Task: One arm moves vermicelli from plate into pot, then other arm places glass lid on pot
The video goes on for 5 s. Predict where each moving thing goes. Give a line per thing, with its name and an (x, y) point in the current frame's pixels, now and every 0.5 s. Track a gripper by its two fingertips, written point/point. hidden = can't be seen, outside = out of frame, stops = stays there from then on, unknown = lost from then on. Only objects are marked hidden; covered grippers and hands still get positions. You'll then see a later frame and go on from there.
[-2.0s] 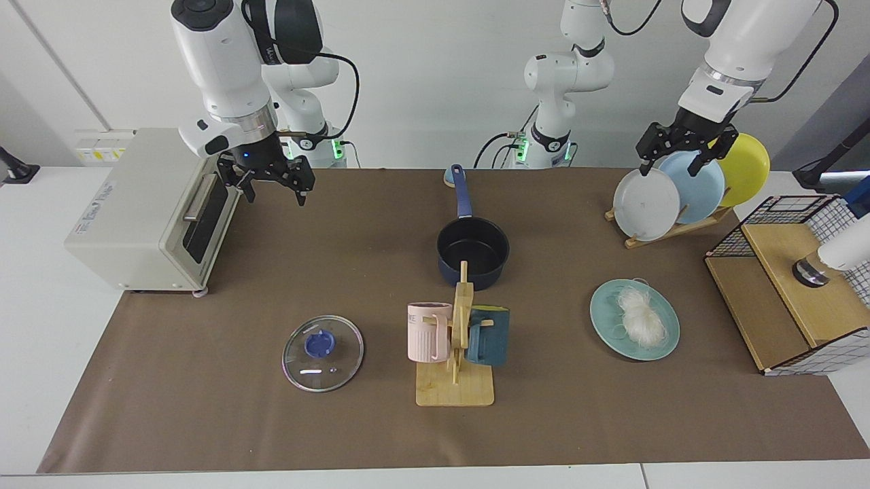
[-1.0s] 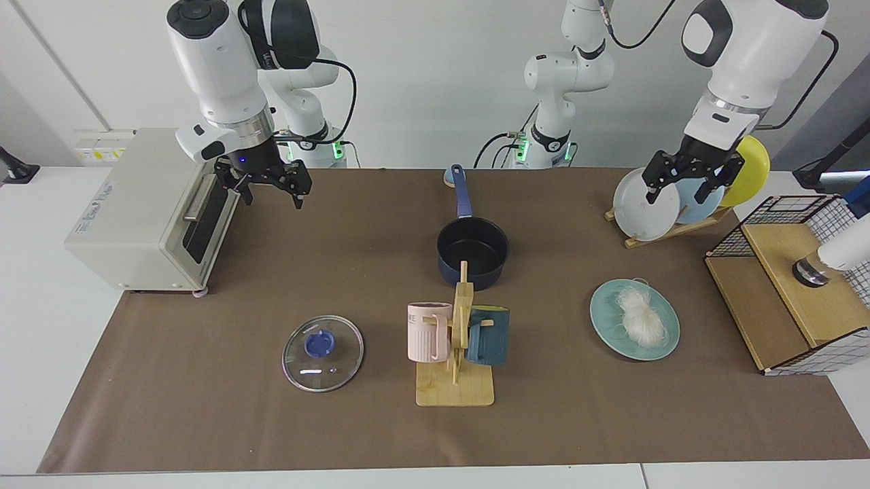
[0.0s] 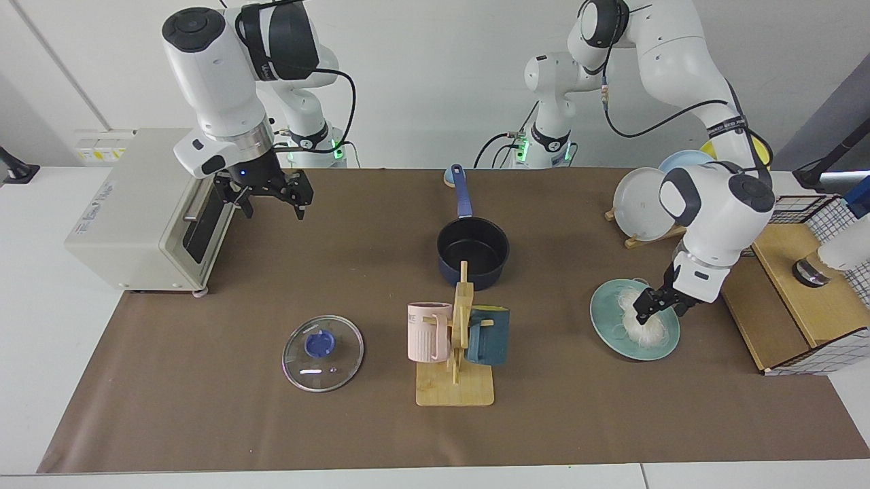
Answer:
white vermicelli bundle: (640, 316) (640, 316) (641, 318) (646, 287) (586, 242) (507, 237) (483, 243) (472, 248) (466, 253) stops
glass lid with blue knob: (324, 353) (324, 353) (324, 353) (324, 353) (324, 353) (324, 353) (325, 350) (326, 335) (315, 275) (307, 244) (359, 229)
robot's left gripper: (642, 321)/(677, 314) (627, 329)/(661, 322) (628, 330)/(645, 326) (635, 304)/(650, 300) (576, 238)/(593, 235) (484, 235)/(500, 233) (471, 240)/(486, 239) (459, 247)/(474, 246) (454, 249)/(478, 249) (467, 238)/(503, 236) (536, 218)/(577, 214)
robot's right gripper: (253, 217)/(301, 218) (265, 277)/(311, 278) (287, 333)/(331, 331) (300, 350)/(343, 346) (302, 353)/(343, 348) (310, 354)/(338, 350) (310, 352)/(339, 349) (310, 332)/(340, 328) (299, 273)/(330, 270) (290, 238)/(321, 236) (334, 226)/(364, 224)

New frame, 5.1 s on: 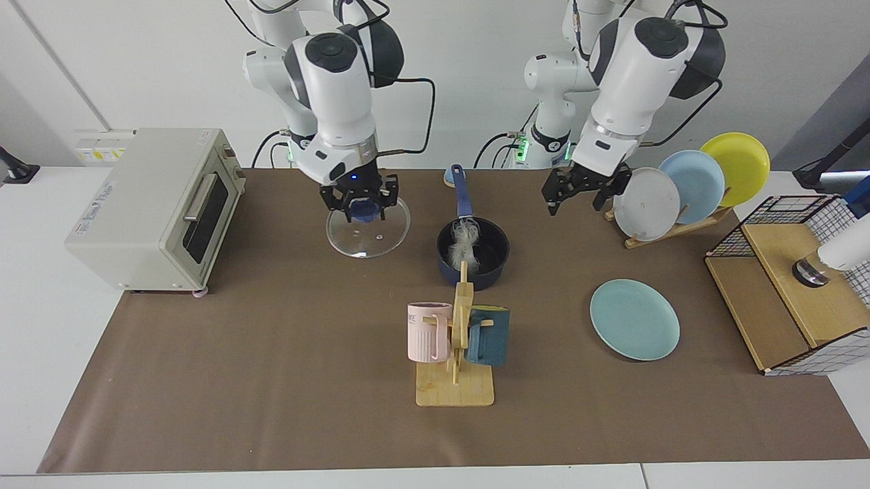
glass lid with blue knob: (368, 227) (437, 222) (465, 233) (473, 242) stops
robot's left gripper: (554, 212)/(595, 208) (630, 192)/(673, 192) (647, 191)/(690, 192) (642, 188)/(684, 188) (641, 188)/(684, 187) (641, 188)/(683, 188) (639, 188)/(682, 188) stops
robot's right gripper: (352, 220)/(382, 218) (427, 216)/(454, 216) (459, 235)/(485, 235) (463, 236)/(489, 236) (465, 238)/(490, 237) (463, 240)/(488, 239) (463, 243)/(489, 242) (462, 243)/(490, 242) (452, 239)/(490, 239) (416, 212)/(459, 211) (312, 208)/(360, 207)

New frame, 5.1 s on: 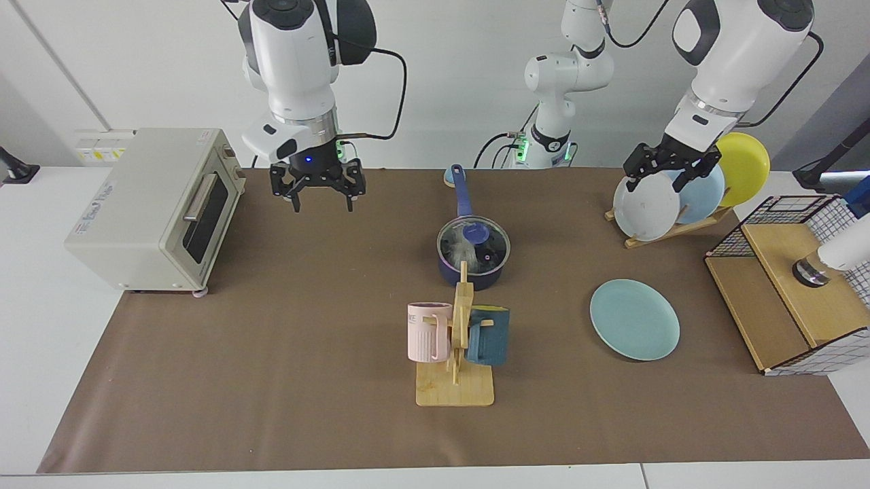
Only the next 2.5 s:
robot's right gripper: (298, 210)/(347, 210) (256, 216)/(305, 217) (244, 218)/(292, 219) (235, 203)/(284, 205) (223, 199)/(272, 200) (220, 192)/(269, 193)

